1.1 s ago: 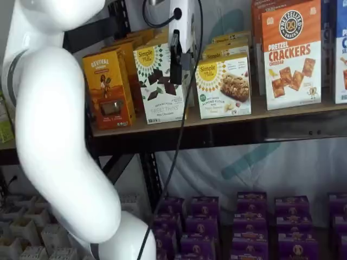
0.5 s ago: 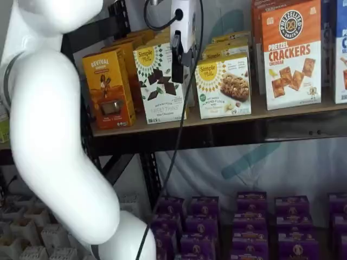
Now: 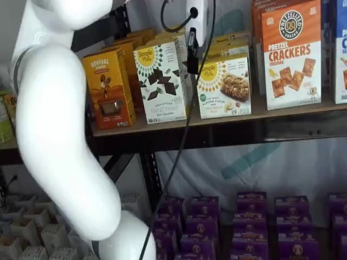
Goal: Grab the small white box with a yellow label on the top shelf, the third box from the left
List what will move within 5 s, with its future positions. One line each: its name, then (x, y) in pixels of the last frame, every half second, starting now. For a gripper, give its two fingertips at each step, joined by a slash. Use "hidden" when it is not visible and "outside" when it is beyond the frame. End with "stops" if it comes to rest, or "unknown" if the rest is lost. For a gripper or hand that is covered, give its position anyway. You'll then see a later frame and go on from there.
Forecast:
gripper: (192, 72)/(199, 52) (208, 78)/(213, 58) (209, 82)/(214, 67) (209, 87)/(213, 72) (210, 87)/(214, 73) (212, 86)/(215, 73) (212, 86)/(215, 74) (212, 86)/(215, 76) (213, 85)/(215, 76) (213, 85)/(215, 78) (211, 85)/(213, 79)

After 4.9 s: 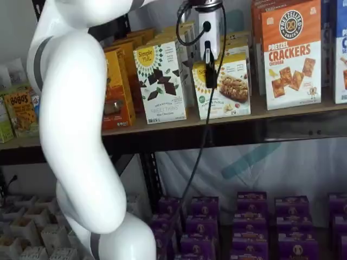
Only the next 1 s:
white and yellow almond flour bar box: (221, 87) (213, 89) (202, 93)
gripper: (212, 85)/(214, 79) (204, 85)/(206, 79) (192, 88)/(195, 83)

